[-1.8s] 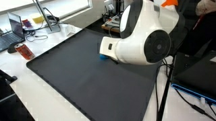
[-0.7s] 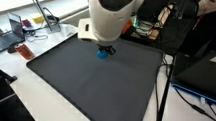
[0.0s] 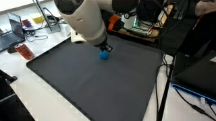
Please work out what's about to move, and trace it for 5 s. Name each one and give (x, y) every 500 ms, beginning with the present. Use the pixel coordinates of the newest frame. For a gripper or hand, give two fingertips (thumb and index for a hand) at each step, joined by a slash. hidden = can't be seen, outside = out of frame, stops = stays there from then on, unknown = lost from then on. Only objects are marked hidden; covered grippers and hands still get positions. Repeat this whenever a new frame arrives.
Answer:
wooden stick with black handle: (107, 50) (106, 50) (99, 50) (95, 53) (93, 56) (97, 57) (100, 59) (101, 58) (100, 58) stops
white VR controller: hidden hidden hidden hidden (199, 6) (198, 8) (197, 9) (194, 11) (190, 13) (190, 12) (190, 7)
human hand: outside outside (200, 4)/(196, 10) (199, 6)/(195, 11) (198, 7)/(195, 13) (199, 7)/(197, 14) (198, 7)/(197, 15) (195, 7)/(194, 17) (191, 9)/(189, 18) (191, 7)/(189, 18) (192, 5)/(190, 13)
gripper: (103, 47)/(104, 48) (103, 48)/(104, 49) (96, 49)/(98, 51) (91, 52)/(92, 53) (92, 55)/(93, 56) (97, 57)/(98, 58) (100, 58)/(101, 59) (100, 58)/(101, 59) (100, 58)/(101, 59) stops

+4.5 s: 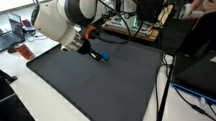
wooden stick with black handle: (100, 58) (99, 58) (96, 56) (92, 54) (88, 53) (85, 53) (86, 51) (86, 47) (89, 46) (93, 44) (97, 41)
white VR controller: (190, 12) (190, 7) (187, 5) (183, 5) (179, 6) (177, 5) (173, 3) (174, 2) (176, 1) (179, 2) (182, 3)
human hand: (191, 7)/(189, 18) (192, 5)/(190, 14) (189, 3)/(186, 11) (185, 2)/(182, 9) (182, 2)/(178, 8) (180, 1)/(176, 8) (176, 0)/(173, 5) outside outside outside outside
gripper: (99, 57)/(100, 58) (99, 57)/(100, 58) (95, 56)/(96, 57) (90, 53)/(91, 54) (88, 52)/(88, 53) (85, 52)/(85, 54) (86, 51)/(86, 52) (86, 47)/(86, 48) (89, 45)/(89, 46) (93, 43)/(92, 45) (98, 40)/(98, 42)

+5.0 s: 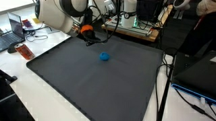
wooden stick with black handle: (97, 41) (100, 43) (102, 45) (102, 46) (100, 46) (95, 45) (90, 44) (90, 45) (90, 47) (95, 40) (99, 33)
white VR controller: (182, 3) (182, 7) (181, 11) (183, 7) (184, 3) hidden hidden hidden hidden hidden hidden
gripper: (98, 40)/(98, 42) (100, 41)/(100, 43) (101, 44)/(101, 46) (101, 46)/(101, 47) (99, 45)/(99, 46) (94, 44)/(94, 45) (89, 44)/(89, 45) (89, 47)/(89, 48) (90, 45)/(90, 46) (95, 39)/(95, 40) (99, 31)/(100, 32)

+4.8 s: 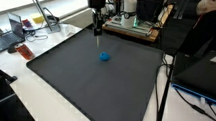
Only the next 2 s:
wooden stick with black handle: (98, 35) (102, 30) (106, 25) (105, 37) (104, 48)
gripper: (97, 34)/(98, 35) (101, 27)/(102, 28) (105, 22)/(106, 23) (104, 17)/(106, 18) (100, 11)/(110, 13)

